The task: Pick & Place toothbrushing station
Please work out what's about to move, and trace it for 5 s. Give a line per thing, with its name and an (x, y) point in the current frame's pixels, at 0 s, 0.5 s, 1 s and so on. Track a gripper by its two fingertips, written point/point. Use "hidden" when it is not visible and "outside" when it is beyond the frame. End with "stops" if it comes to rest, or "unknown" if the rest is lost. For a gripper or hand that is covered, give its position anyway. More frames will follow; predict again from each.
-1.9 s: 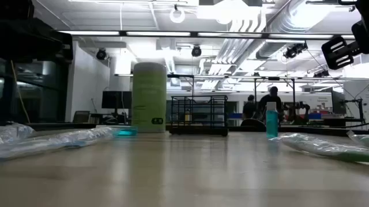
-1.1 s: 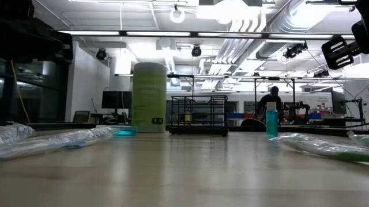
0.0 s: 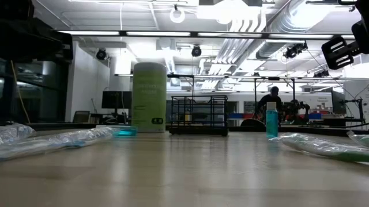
robot's left gripper: (54, 54)/(49, 54) (55, 53)/(49, 53) (58, 44)/(53, 43) (59, 42)/(54, 39) (65, 41)/(61, 38) (79, 40)/(76, 37) (90, 15)/(87, 12) (128, 25)/(127, 23) (114, 68)/(114, 67) (101, 90)/(101, 90) (99, 97)/(99, 97)
robot's right gripper: outside/(368, 18) outside/(368, 18) outside/(368, 18) outside/(368, 18) outside (363, 2)/(362, 2) outside (291, 0)/(291, 0) (267, 19)/(267, 19) stops

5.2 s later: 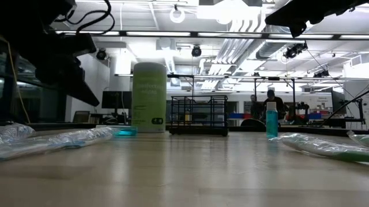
robot's left gripper: (99, 103)/(99, 104) (98, 108)/(97, 110) (95, 116)/(95, 119) (91, 123)/(91, 126) (93, 127)/(93, 129) (95, 129)/(94, 131) (95, 132)/(94, 133) (96, 132)/(95, 133) (97, 131)/(96, 132) stops
robot's right gripper: (265, 21)/(265, 21) (266, 20)/(265, 21) (262, 19)/(260, 24) stops

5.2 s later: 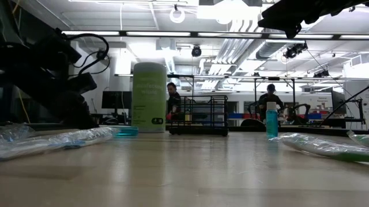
small blue mouthwash bottle with white cap: (118, 131) (119, 131) (121, 131) (122, 131) (125, 129) (129, 123) (138, 105) (149, 74) (169, 68) (181, 69) (190, 73)
robot's left gripper: (103, 134)/(103, 135) (105, 141)/(105, 141) (106, 140)/(105, 141) (106, 140)/(105, 141) (110, 136)/(109, 136) (118, 121)/(117, 120) (128, 104)/(126, 104) (141, 69)/(139, 69) (160, 66)/(158, 66) (177, 67)/(173, 69) (185, 63)/(180, 66)
robot's right gripper: (261, 15)/(258, 23) (262, 14)/(258, 23) (262, 14)/(258, 23) (263, 16)/(259, 24) (263, 16)/(259, 24) (262, 15)/(259, 24) (262, 15)/(259, 24) (264, 14)/(259, 23) (266, 19)/(262, 28) (272, 22)/(266, 31) (272, 31)/(266, 40)

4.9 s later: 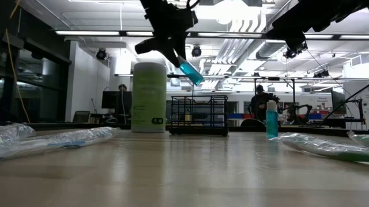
small blue mouthwash bottle with white cap: (189, 71) (193, 80) (205, 65) (218, 50) (230, 36) (232, 36) (232, 36) (232, 36) (234, 35) stops
robot's left gripper: (184, 62)/(179, 66) (189, 70)/(184, 74) (196, 60)/(190, 64) (208, 42)/(202, 48) (221, 24)/(214, 31) (222, 23)/(215, 31) (223, 23)/(215, 31) (223, 23)/(215, 32) (225, 21)/(217, 30) (222, 27)/(215, 37) (216, 33)/(205, 45)
robot's right gripper: (272, 27)/(266, 36) (269, 48)/(263, 55) (257, 46)/(253, 53) (255, 37)/(251, 46) (250, 42)/(245, 51) (241, 40)/(237, 50) (242, 38)/(238, 47) (242, 39)/(239, 46) stops

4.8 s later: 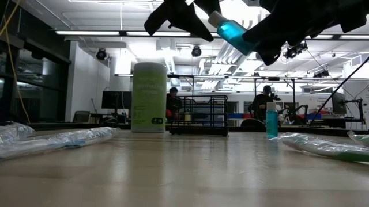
small blue mouthwash bottle with white cap: (233, 33) (234, 32) (231, 18) (229, 4) hidden hidden hidden hidden hidden hidden (228, 0)
robot's left gripper: (222, 28)/(211, 40) (212, 32)/(202, 44) (200, 28)/(194, 36) outside/(199, 2) outside outside outside outside outside outside outside
robot's right gripper: (243, 37)/(239, 44) (244, 37)/(241, 43) (242, 33)/(239, 39) (235, 7)/(231, 14) outside outside outside outside outside outside outside

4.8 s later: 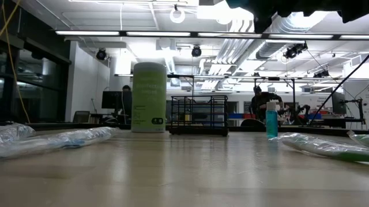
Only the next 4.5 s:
small blue mouthwash bottle with white cap: (228, 0) (229, 0) (229, 0) (229, 0) (228, 0) (227, 3) (219, 16) (211, 30) (204, 61) (199, 81)
robot's left gripper: outside outside outside outside outside outside outside (212, 27)/(213, 24) (202, 60)/(203, 58) (201, 77)/(203, 76)
robot's right gripper: outside outside outside outside outside outside/(228, 5) outside/(227, 11) (239, 6)/(236, 18) outside/(248, 12) (252, 3)/(249, 16)

